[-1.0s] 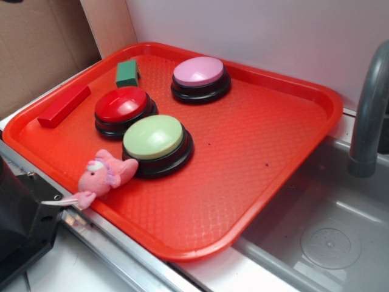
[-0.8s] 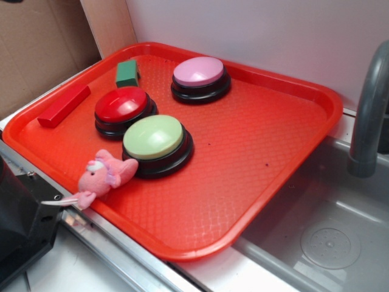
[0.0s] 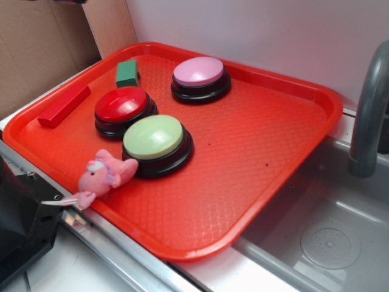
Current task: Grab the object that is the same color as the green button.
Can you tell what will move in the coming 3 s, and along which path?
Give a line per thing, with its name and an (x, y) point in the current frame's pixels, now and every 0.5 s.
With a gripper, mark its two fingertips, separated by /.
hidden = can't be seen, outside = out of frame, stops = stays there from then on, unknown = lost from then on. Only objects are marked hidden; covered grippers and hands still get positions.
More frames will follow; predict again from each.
green block: (128, 74) (128, 74) (128, 74) (126, 75) (120, 79) (119, 76) (116, 55)
robot's right gripper: (39, 1)/(77, 3) (56, 17)/(99, 15) (77, 60)/(119, 55) (98, 79)/(136, 70) (106, 91)/(144, 83) (110, 90)/(140, 84) (112, 62)/(142, 60)

